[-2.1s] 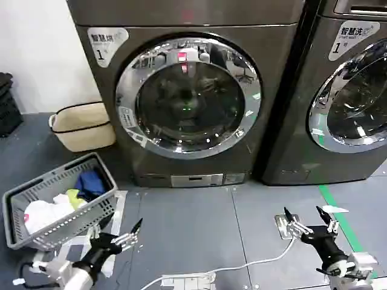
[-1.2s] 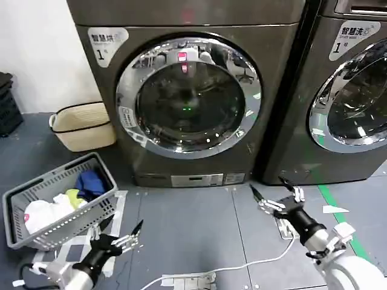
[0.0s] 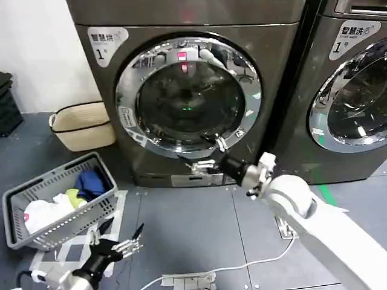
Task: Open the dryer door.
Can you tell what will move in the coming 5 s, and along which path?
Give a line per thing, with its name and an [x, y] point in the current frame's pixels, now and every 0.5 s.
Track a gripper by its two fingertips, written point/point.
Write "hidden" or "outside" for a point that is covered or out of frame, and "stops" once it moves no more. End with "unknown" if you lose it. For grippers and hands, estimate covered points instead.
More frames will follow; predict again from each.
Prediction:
right gripper: [177, 156]/[200, 136] [155, 141]/[177, 121] [145, 138]/[166, 118] [139, 134]/[161, 114] [135, 132]/[157, 112] [131, 130]/[153, 111] [129, 131]/[147, 113] [125, 130]/[143, 112] [122, 129]/[140, 110] [119, 130]/[136, 110] [118, 134]/[134, 113]

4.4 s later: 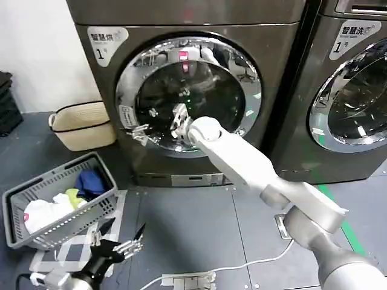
round glass dryer door: [189, 98] [189, 98] [189, 98] [184, 104] [182, 112] [180, 122] [185, 131] [195, 140] [202, 140] [212, 143] [228, 151]
left gripper: [115, 217]/[146, 223] [115, 217]/[146, 222] [115, 216]/[146, 222] [115, 216]/[146, 222] [105, 215]/[138, 219] [74, 197]/[106, 206] [70, 172]/[100, 183] [97, 159]/[125, 175] [125, 159]/[144, 183] [151, 157]/[165, 186] [176, 155]/[192, 185]
right gripper: [119, 129]/[137, 109] [118, 133]/[135, 112] [117, 137]/[133, 115] [109, 152]/[128, 126] [108, 170]/[129, 142] [113, 191]/[134, 155] [130, 213]/[143, 169] [155, 234]/[160, 188] [181, 226]/[181, 184] [222, 208]/[228, 173] [281, 185]/[301, 160]

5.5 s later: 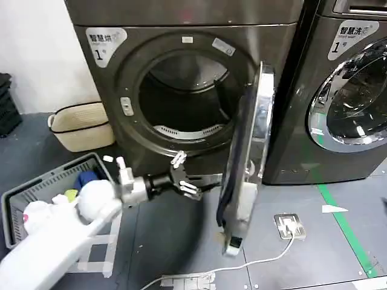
round glass dryer door: [248, 157] [278, 162] [310, 161] [317, 149] [323, 137] [327, 130] stops
left gripper: [204, 154]/[221, 184] [238, 152]/[257, 183] [265, 149]/[278, 179] [275, 143]/[291, 171] [285, 138]/[304, 163] [290, 136]/[310, 161] [273, 147]/[295, 178] [229, 158]/[248, 186] [157, 175]/[177, 179] [99, 184]/[120, 170] [62, 191]/[85, 173]

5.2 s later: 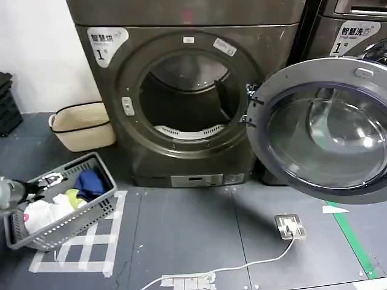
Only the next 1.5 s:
left gripper: [50, 195]/[74, 176] [36, 195]/[60, 174] stops

